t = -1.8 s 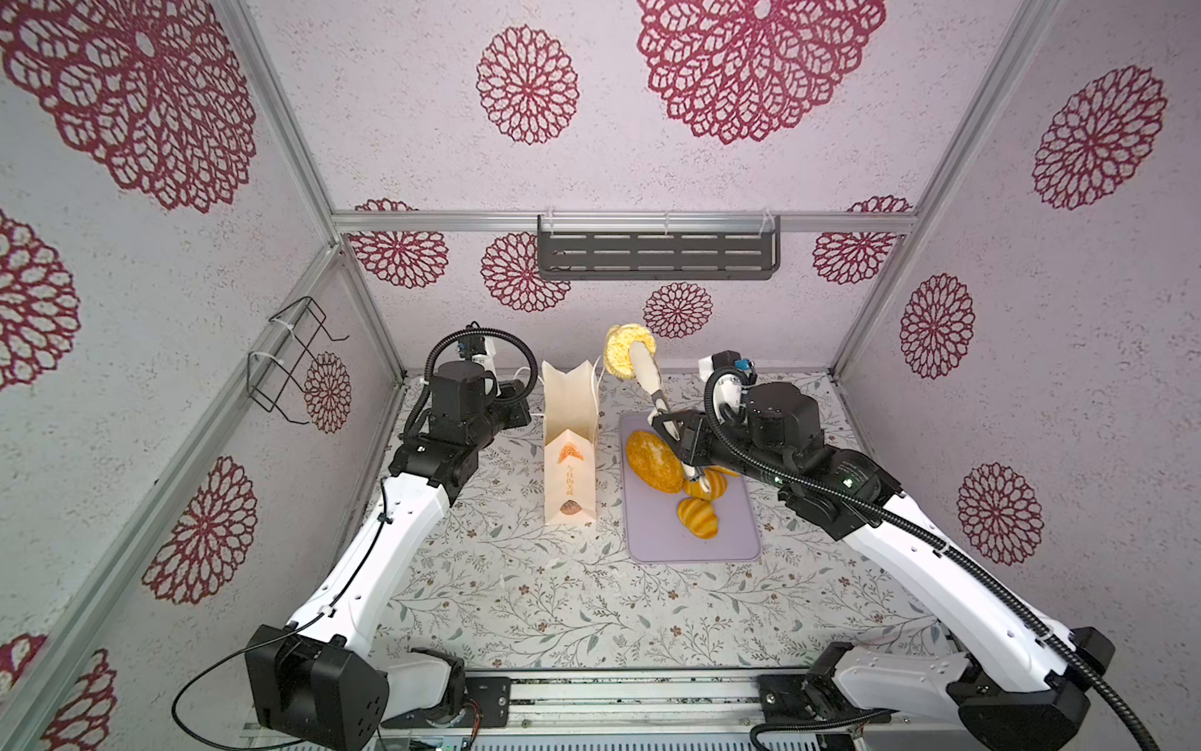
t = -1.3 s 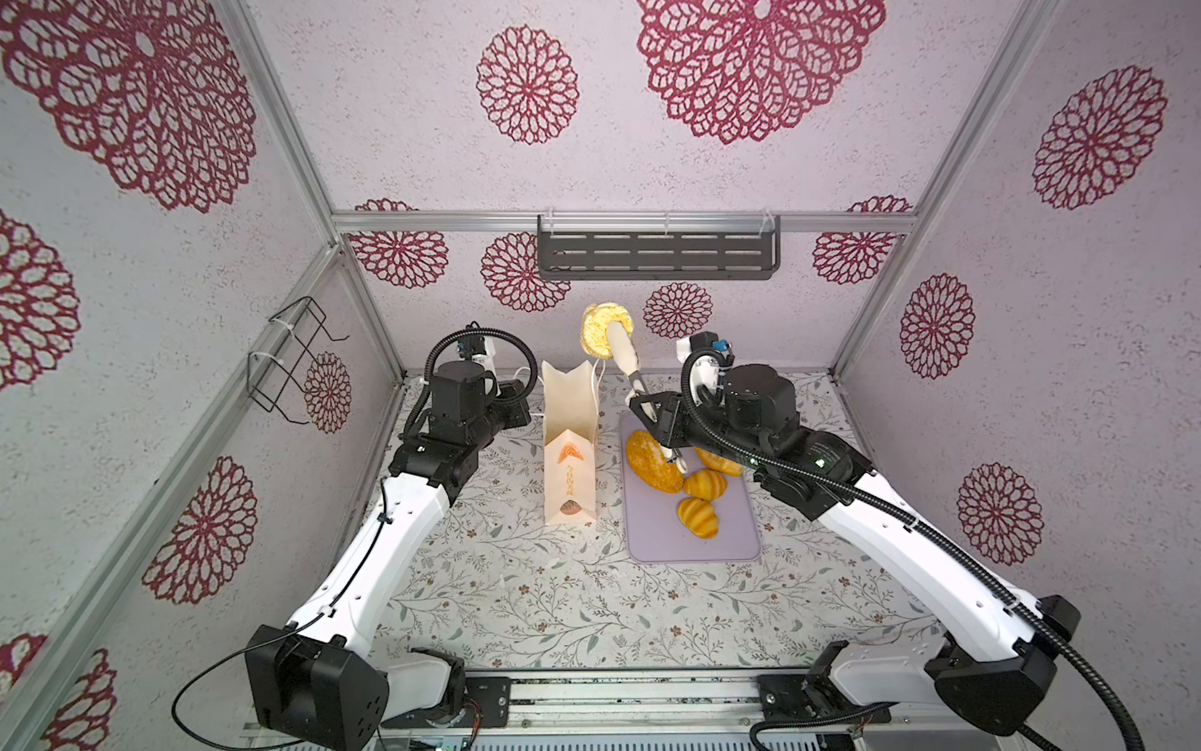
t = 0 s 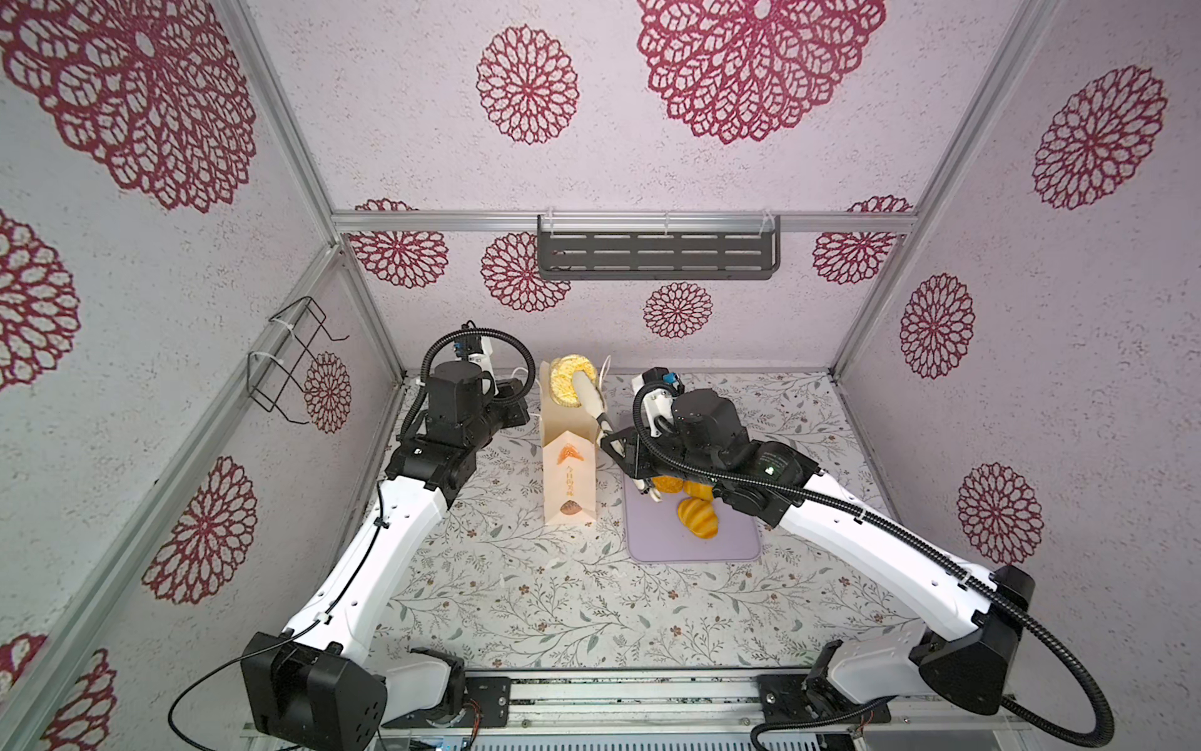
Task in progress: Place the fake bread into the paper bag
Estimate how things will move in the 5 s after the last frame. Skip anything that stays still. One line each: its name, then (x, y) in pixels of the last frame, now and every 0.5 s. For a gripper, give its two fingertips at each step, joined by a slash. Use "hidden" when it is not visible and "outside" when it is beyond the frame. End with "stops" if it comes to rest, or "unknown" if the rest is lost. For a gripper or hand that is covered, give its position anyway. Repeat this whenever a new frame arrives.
pale yellow round pastry: (572, 379) (579, 392) hidden (563, 437) hidden hidden hidden hidden hidden hidden hidden
robot's right gripper: (601, 443)/(612, 443) (606, 453)/(617, 452) (606, 454)/(623, 453) (605, 452)/(622, 451) (595, 445)/(608, 443) (601, 442)/(613, 440) (650, 444)/(664, 443) (673, 461)/(691, 459) (696, 493)/(716, 491) (703, 520)/(727, 513) (708, 535)/(734, 525)

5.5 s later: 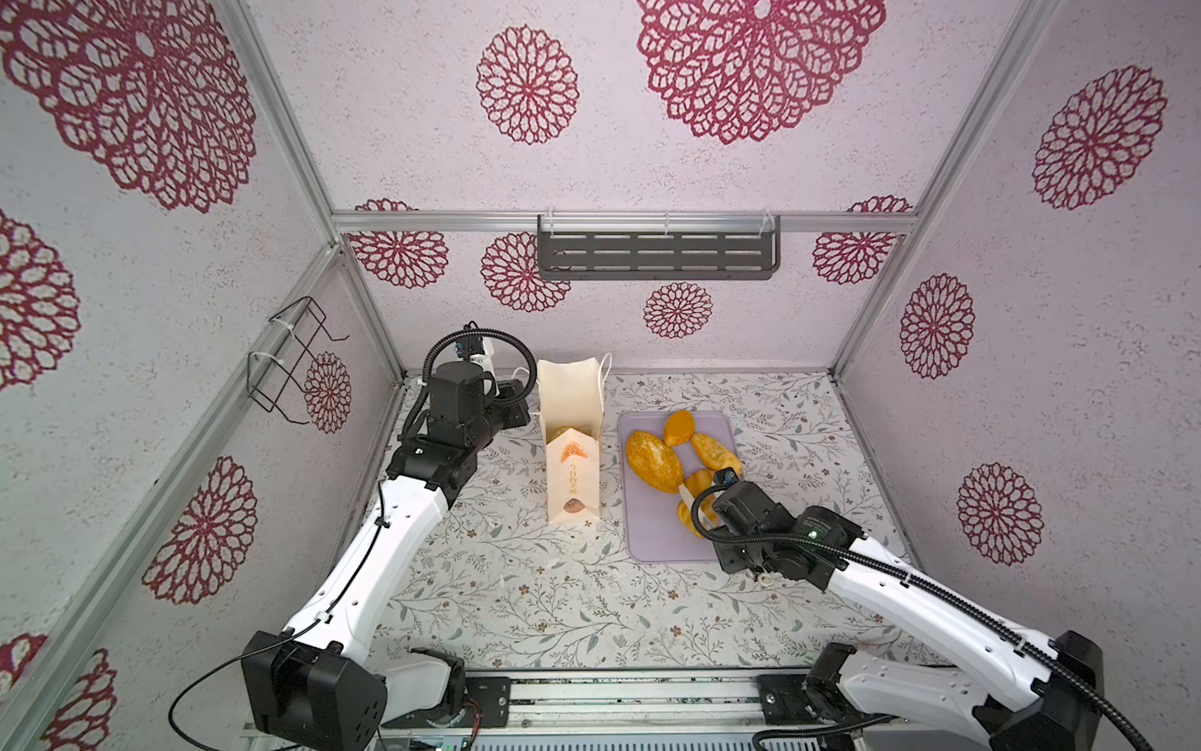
striped oblong bread roll: (696, 516) (698, 516) (700, 516) (700, 516) (699, 516) (697, 512) (693, 499) (694, 490) (688, 468) (681, 443) (673, 417)
robot's right gripper: (716, 544)/(743, 535) (714, 555)/(739, 547) (711, 558)/(735, 549) (708, 558)/(731, 550) (706, 557)/(726, 550) (703, 554)/(715, 550) (699, 542)/(712, 541) (704, 540)/(715, 540) (701, 530)/(713, 530) (692, 501)/(704, 500) (690, 479)/(702, 478)

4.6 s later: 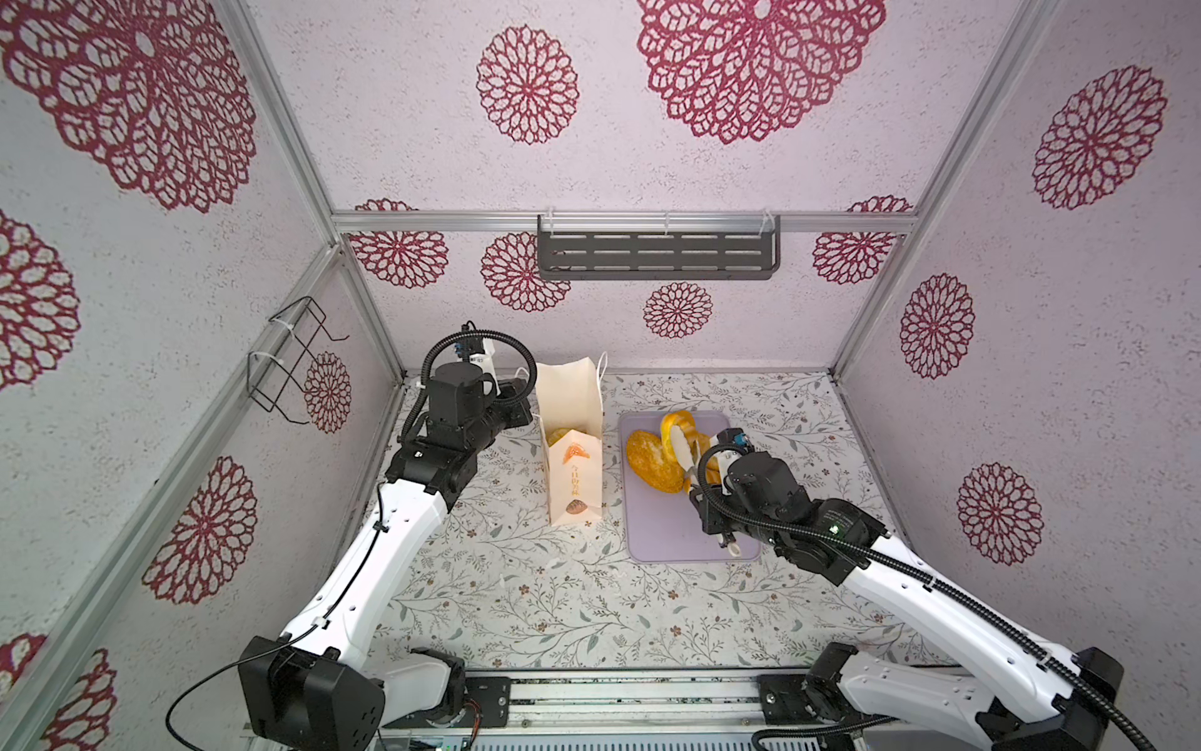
striped oblong bread roll: (679, 437) (671, 412) (664, 386) (638, 364) (608, 354) (586, 359) (571, 368) (566, 386) (563, 428) hidden hidden
robot's right gripper: (692, 496)/(704, 494) (690, 476)/(702, 475) (678, 449)/(690, 448) (655, 424)/(668, 421) (624, 421)/(637, 418) (598, 424)/(610, 420) (589, 434)/(602, 430) (585, 447)/(598, 443) (582, 449)/(607, 440) (578, 447)/(603, 437) (595, 442)/(620, 433)

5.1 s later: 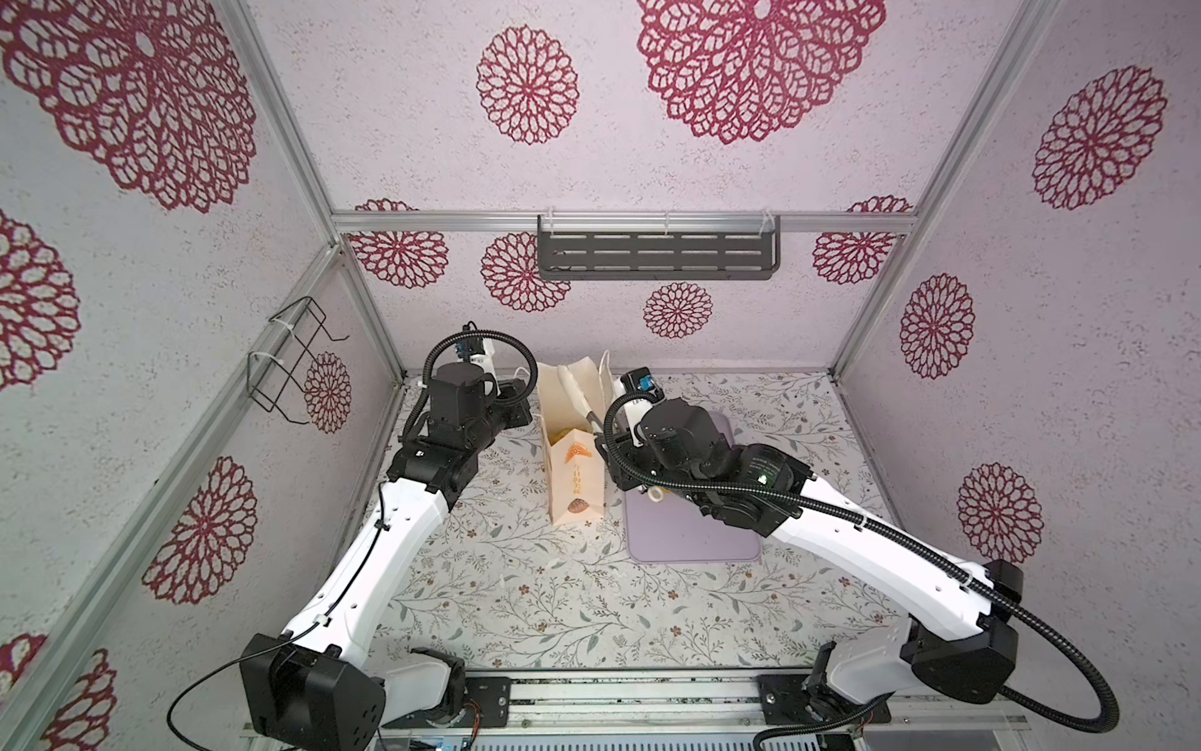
robot's right gripper: (597, 443)/(621, 434) (618, 444)/(643, 435) (645, 446)/(673, 435) (691, 448)/(718, 441) (703, 463)/(728, 456) (694, 481)/(717, 472) (681, 501)/(701, 487) stops

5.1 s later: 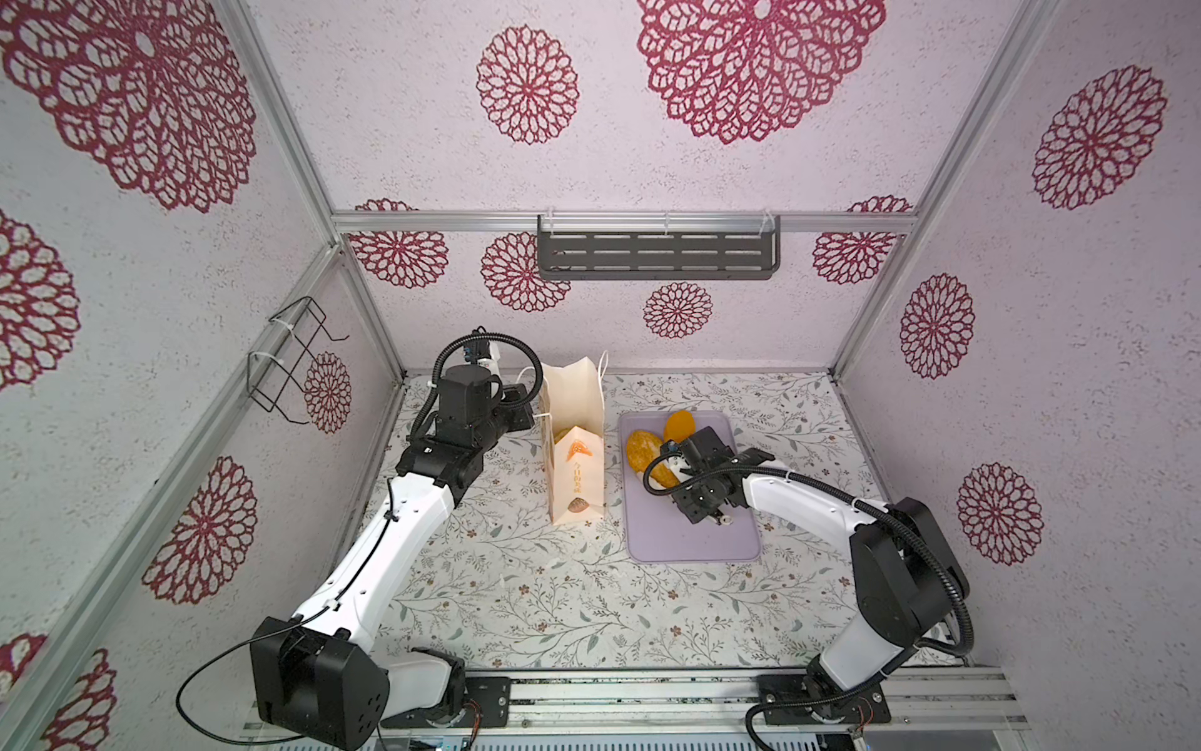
large oval golden loaf: (653, 458) (650, 455) (656, 456) (669, 451) (677, 443) (675, 429) (671, 411) (667, 383) (652, 366) (623, 336) (582, 321)
robot's right gripper: (681, 508)/(699, 495) (676, 505)/(689, 496) (679, 512)/(691, 504) (688, 517)/(700, 512) (692, 511)/(704, 507) (685, 496)/(697, 492) (684, 484)/(697, 480) (682, 460)/(695, 456) (670, 447)/(683, 442) (643, 418)/(657, 412) (607, 407)/(620, 399)

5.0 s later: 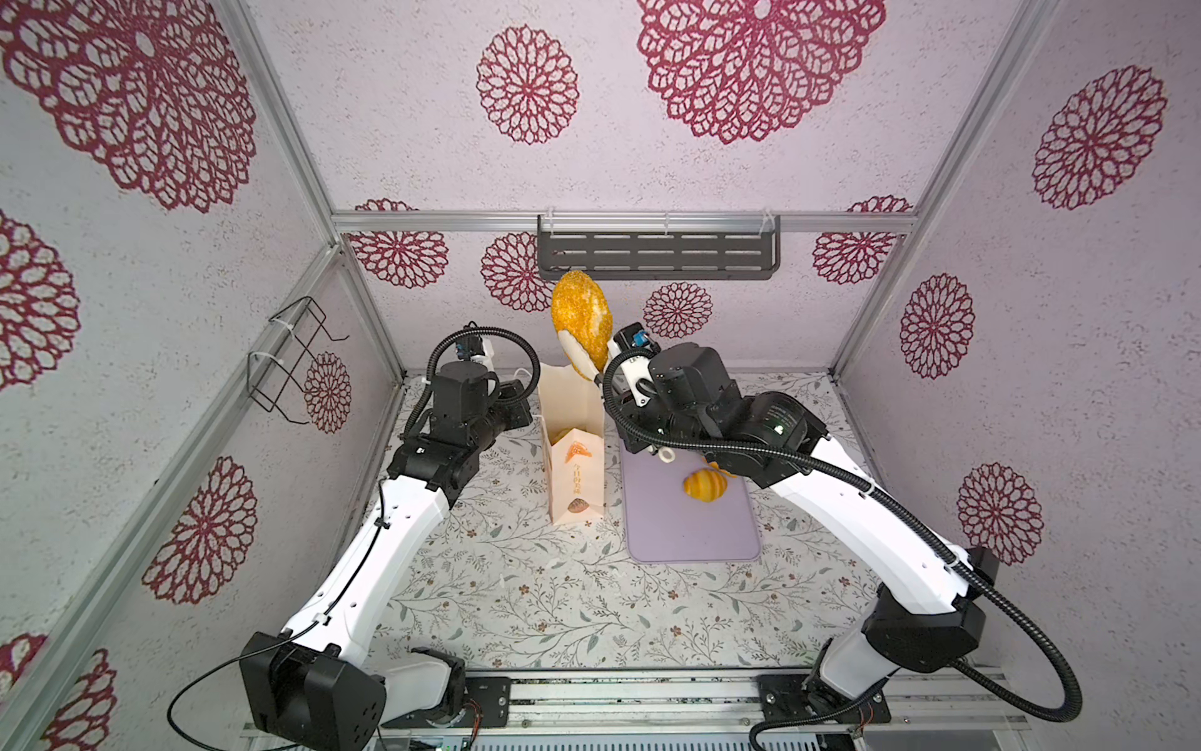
large oval golden loaf: (582, 321) (554, 344) (561, 354) (574, 363) (581, 371) (580, 378) (574, 408) (567, 422) stops
robot's right gripper: (607, 407)/(620, 399) (583, 419)/(596, 411) (588, 442)/(600, 434) (602, 437)/(614, 429) (607, 445)/(619, 438) (605, 447)/(619, 439) (604, 451)/(627, 438) (606, 443)/(631, 430) (623, 431)/(649, 418) (655, 435)/(682, 426) (678, 453)/(706, 448)

